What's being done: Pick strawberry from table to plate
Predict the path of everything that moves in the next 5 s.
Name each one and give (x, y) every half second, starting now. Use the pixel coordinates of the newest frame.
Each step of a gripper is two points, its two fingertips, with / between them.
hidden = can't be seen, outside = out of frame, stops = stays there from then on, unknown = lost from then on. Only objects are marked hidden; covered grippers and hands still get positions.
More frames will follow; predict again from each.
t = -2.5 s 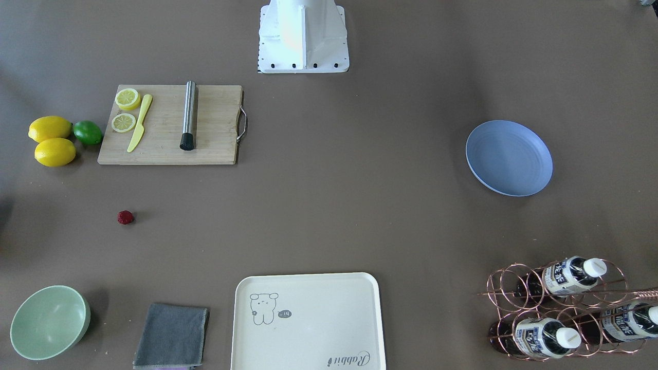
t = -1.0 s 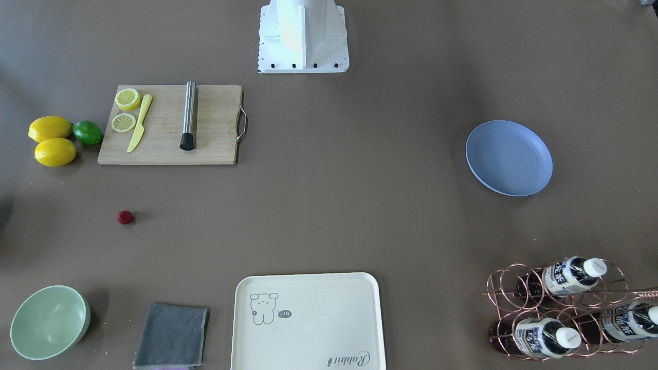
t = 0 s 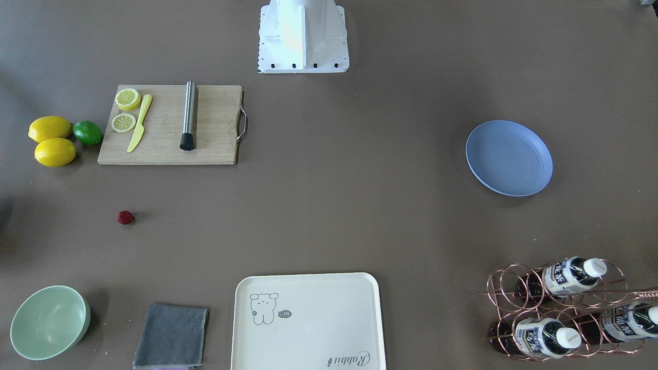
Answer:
blue plate: (509, 158) (509, 158) (509, 158) (509, 158) (509, 158) (498, 170) (486, 184) (455, 197) (363, 194) (322, 190) (302, 188)
robot's left gripper: outside outside/(640, 159) (608, 176)/(577, 165) (571, 178)/(543, 168) (562, 172)/(535, 162) (546, 170)/(535, 165) (543, 182)/(542, 182) (502, 204)/(501, 203) (409, 199)/(408, 199) (361, 201)/(360, 200) (347, 195)/(345, 194)

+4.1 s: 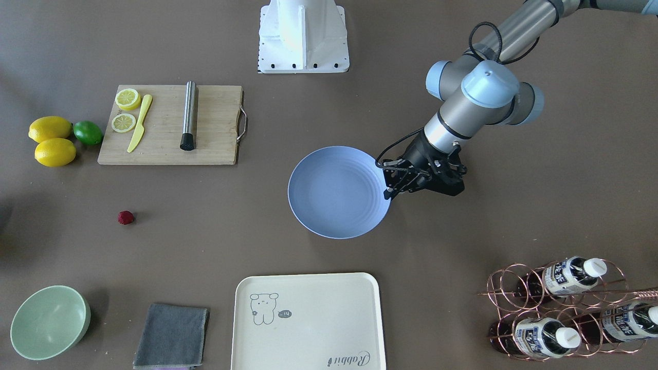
blue plate: (339, 192) (317, 190) (302, 188) stops
robot's left gripper: (390, 198)/(389, 198) (356, 200)/(355, 199) (345, 194)/(343, 193) (380, 202)/(358, 196) (483, 203)/(448, 192) (591, 194)/(554, 182) (640, 180)/(602, 168) stops
robot's right gripper: outside outside outside outside (44, 184)/(1, 189) (107, 198)/(65, 199) (135, 205)/(95, 207) (139, 212)/(101, 214) (137, 215)/(107, 216) (140, 220)/(113, 222) (137, 224)/(118, 226)

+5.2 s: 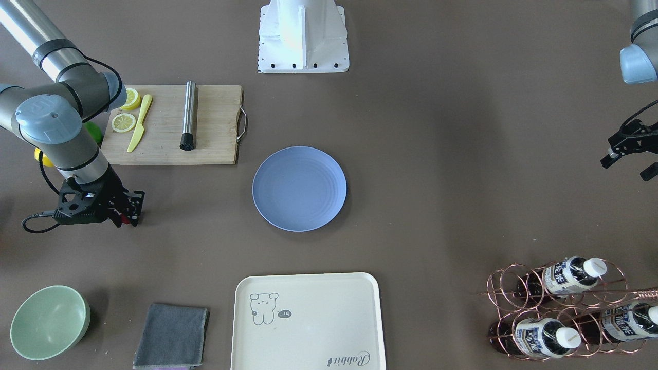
red strawberry: (125, 217) (169, 204) (213, 191) (257, 178) (274, 181) (289, 185) (298, 187) stops
robot's left gripper: (642, 178)/(604, 166) (642, 178)/(603, 166) (645, 178)/(607, 166) outside/(650, 158) outside stops
robot's right gripper: (134, 223)/(120, 224) (156, 217)/(142, 218) (227, 205)/(214, 203) (264, 187)/(252, 186) (289, 184)/(277, 183) (301, 191)/(289, 189) (305, 196)/(292, 195) (317, 194)/(282, 191) (270, 208)/(230, 204) (120, 213)/(70, 217) outside

